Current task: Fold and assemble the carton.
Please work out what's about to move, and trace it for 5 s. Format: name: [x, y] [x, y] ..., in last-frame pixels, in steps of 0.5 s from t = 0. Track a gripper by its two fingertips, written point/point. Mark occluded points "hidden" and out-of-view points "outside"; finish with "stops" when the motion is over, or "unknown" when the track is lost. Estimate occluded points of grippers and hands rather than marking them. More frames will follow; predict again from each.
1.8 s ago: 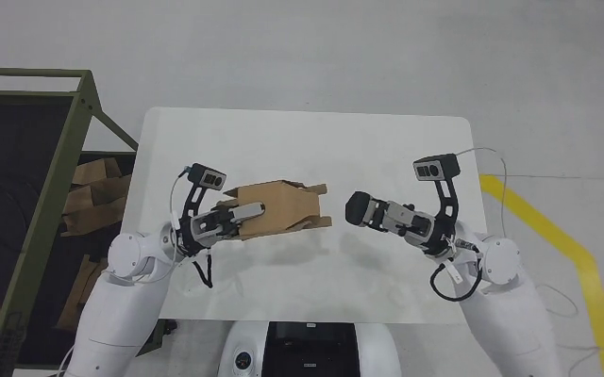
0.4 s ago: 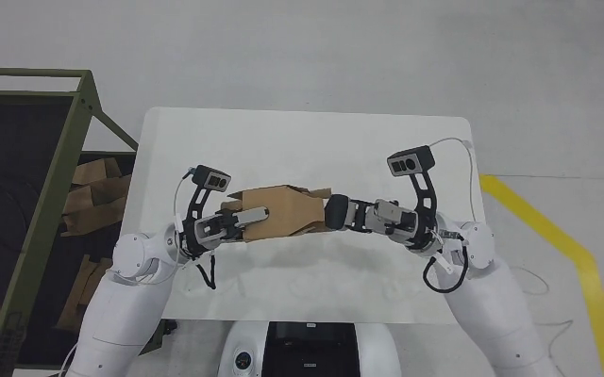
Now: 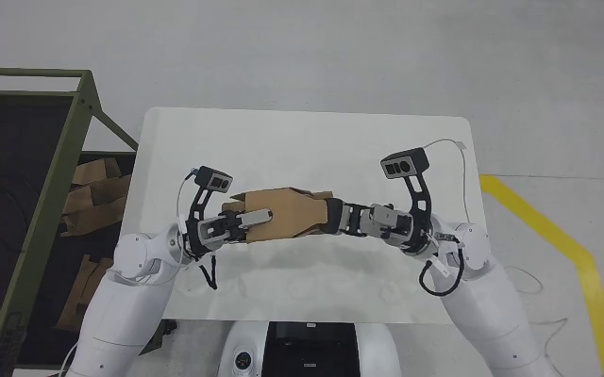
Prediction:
robot's left gripper: [273, 213]/[273, 213] [284, 217]/[284, 217] [285, 219]/[285, 219] [285, 220]/[284, 220] [285, 219]/[285, 219] [285, 216]/[285, 216] [281, 207]/[281, 207] [274, 198]/[274, 198] [272, 205]/[271, 205] stops
robot's right gripper: [377, 212]/[318, 212] [355, 228]/[302, 213] [311, 241]/[284, 212] [297, 245]/[281, 211] [298, 239]/[283, 209] [308, 230]/[290, 202] [351, 249]/[321, 190] [375, 234]/[345, 179] [360, 270]/[351, 183] [344, 276]/[349, 186] [328, 266]/[357, 177]

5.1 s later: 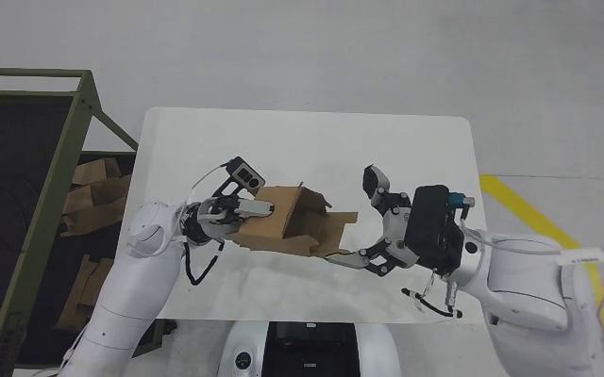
brown cardboard carton: [288, 221] [292, 222] [292, 223] [287, 221] [286, 223] [286, 224] [285, 224] [284, 224] [281, 220] [278, 215] [279, 212]
robot's left gripper: [276, 210]/[275, 209] [279, 212]/[279, 212] [278, 212]/[278, 212] [275, 210]/[274, 210] [275, 211]/[275, 211] [277, 213]/[277, 213] [278, 214]/[278, 214] [276, 214]/[275, 214] [268, 211]/[268, 210] [260, 206]/[260, 206] [260, 202]/[259, 201]
robot's right gripper: [325, 264]/[355, 176] [311, 251]/[347, 165] [304, 234]/[326, 179] [299, 231]/[312, 196] [295, 237]/[303, 210] [289, 242]/[297, 216] [281, 246]/[289, 221] [279, 243]/[287, 217] [300, 228]/[311, 199] [341, 240]/[372, 164] [360, 267]/[369, 190]

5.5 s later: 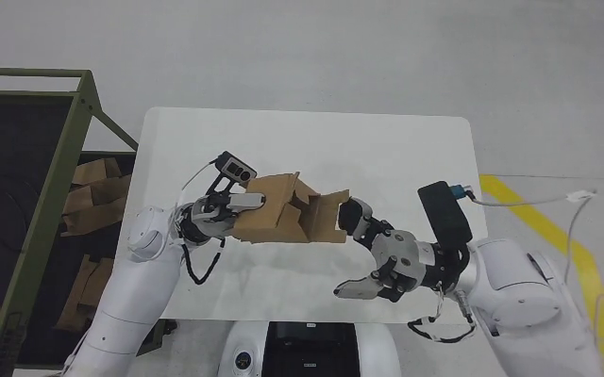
robot's left gripper: [267, 200]/[267, 200] [273, 202]/[273, 202] [275, 203]/[275, 203] [277, 204]/[276, 204] [280, 205]/[280, 205] stops
robot's right gripper: [339, 298]/[334, 212] [320, 308]/[311, 215] [310, 286]/[306, 206] [310, 280]/[308, 209] [312, 259]/[314, 200] [306, 245]/[319, 190] [311, 227]/[326, 182] [316, 198]/[326, 178] [319, 198]/[328, 180] [321, 206]/[330, 188] [316, 211]/[320, 193]

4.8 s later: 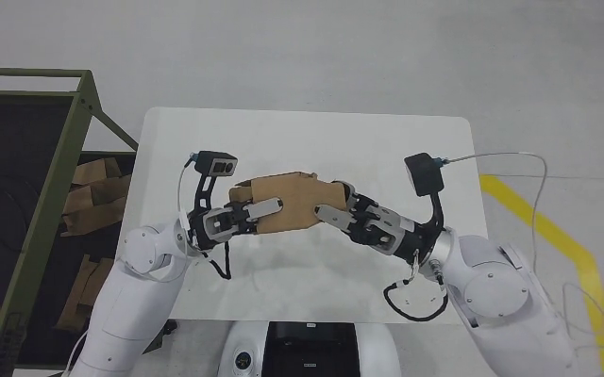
robot's right gripper: [316, 212]/[322, 193] [321, 204]/[324, 190] [316, 206]/[318, 194] [313, 206]/[318, 193] [310, 203]/[318, 190] [318, 195]/[326, 183] [313, 202]/[314, 201] [299, 211]/[300, 211] stops

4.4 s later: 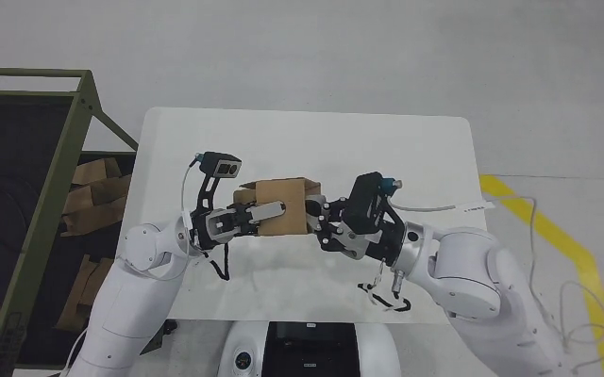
brown cardboard carton: [281, 206] [280, 203] [278, 199] [277, 196] [279, 193] [283, 196] [282, 199] [277, 198] stops
robot's left gripper: [286, 206]/[286, 206] [287, 208]/[287, 208] [286, 208]/[286, 209] [282, 196]/[282, 196] [301, 199]/[301, 199] [303, 201]/[303, 201] [304, 219]/[305, 219] [292, 221]/[292, 222] [289, 226]/[289, 226] [282, 213]/[282, 213] [286, 218]/[286, 219]
robot's right gripper: [292, 210]/[292, 210] [295, 212]/[296, 211] [297, 210]/[298, 210] [328, 197]/[329, 197] [375, 181]/[375, 181] [374, 195]/[396, 170] [372, 212]/[409, 167] stops

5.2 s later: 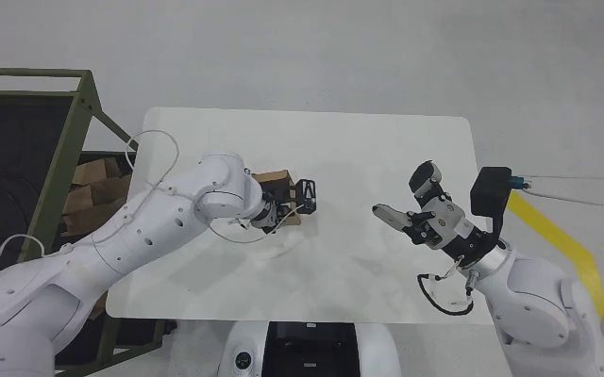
brown cardboard carton: [277, 199] [280, 204] [281, 205] stops
robot's left gripper: [283, 223]/[283, 223] [284, 227]/[284, 227] [284, 228]/[284, 228] [286, 220]/[285, 236] [288, 208]/[288, 230] [277, 189]/[283, 211] [232, 172]/[246, 195] [222, 182]/[240, 205] [215, 180]/[247, 219] [221, 181]/[258, 210] [231, 182]/[268, 211]
robot's right gripper: [372, 212]/[409, 167] [372, 212]/[409, 167] [372, 212]/[409, 167] [372, 212]/[409, 167] [372, 212]/[409, 167] [372, 212]/[409, 167] [358, 215]/[397, 169] [315, 228]/[355, 183] [319, 222]/[362, 182] [316, 211]/[363, 184] [311, 204]/[358, 181]

